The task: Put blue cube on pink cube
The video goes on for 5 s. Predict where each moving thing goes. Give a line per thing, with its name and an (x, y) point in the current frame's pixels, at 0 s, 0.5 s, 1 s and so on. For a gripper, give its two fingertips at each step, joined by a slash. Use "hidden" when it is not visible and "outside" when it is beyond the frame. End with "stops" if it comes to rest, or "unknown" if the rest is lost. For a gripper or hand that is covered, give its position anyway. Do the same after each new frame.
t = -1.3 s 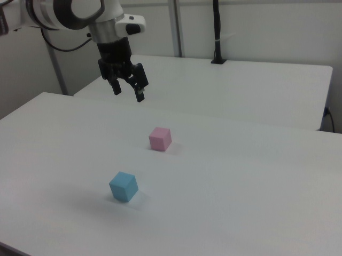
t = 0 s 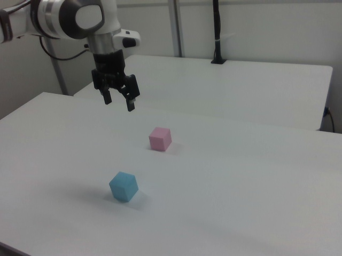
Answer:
blue cube: (124, 187) (124, 187) (124, 187) (124, 187) (124, 187) (124, 184) (121, 170) (118, 156) (114, 141) (119, 133) (127, 126)
black robot gripper: (108, 103)/(131, 110) (106, 120)/(129, 127) (105, 137)/(128, 145) (105, 152)/(128, 160) (107, 165)/(130, 173) (108, 174)/(131, 181) (108, 162)/(129, 170) (107, 150)/(127, 158) (103, 136)/(123, 144) (109, 127)/(128, 136) (117, 121)/(135, 129)

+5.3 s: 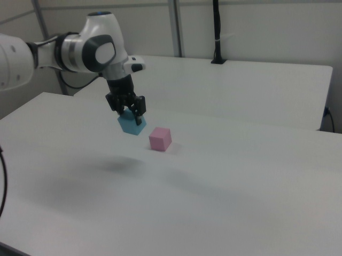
blue cube: (131, 122) (141, 119) (150, 118) (152, 122) (156, 125) (160, 126) stops
black robot gripper: (122, 117)/(139, 124) (132, 114)/(148, 122) (140, 113)/(155, 121) (143, 117)/(158, 126) (147, 119)/(162, 128) (151, 121)/(166, 128) (149, 121)/(165, 128) (147, 121)/(164, 128) (141, 119)/(160, 125) (109, 102)/(130, 109) (84, 88)/(107, 95)

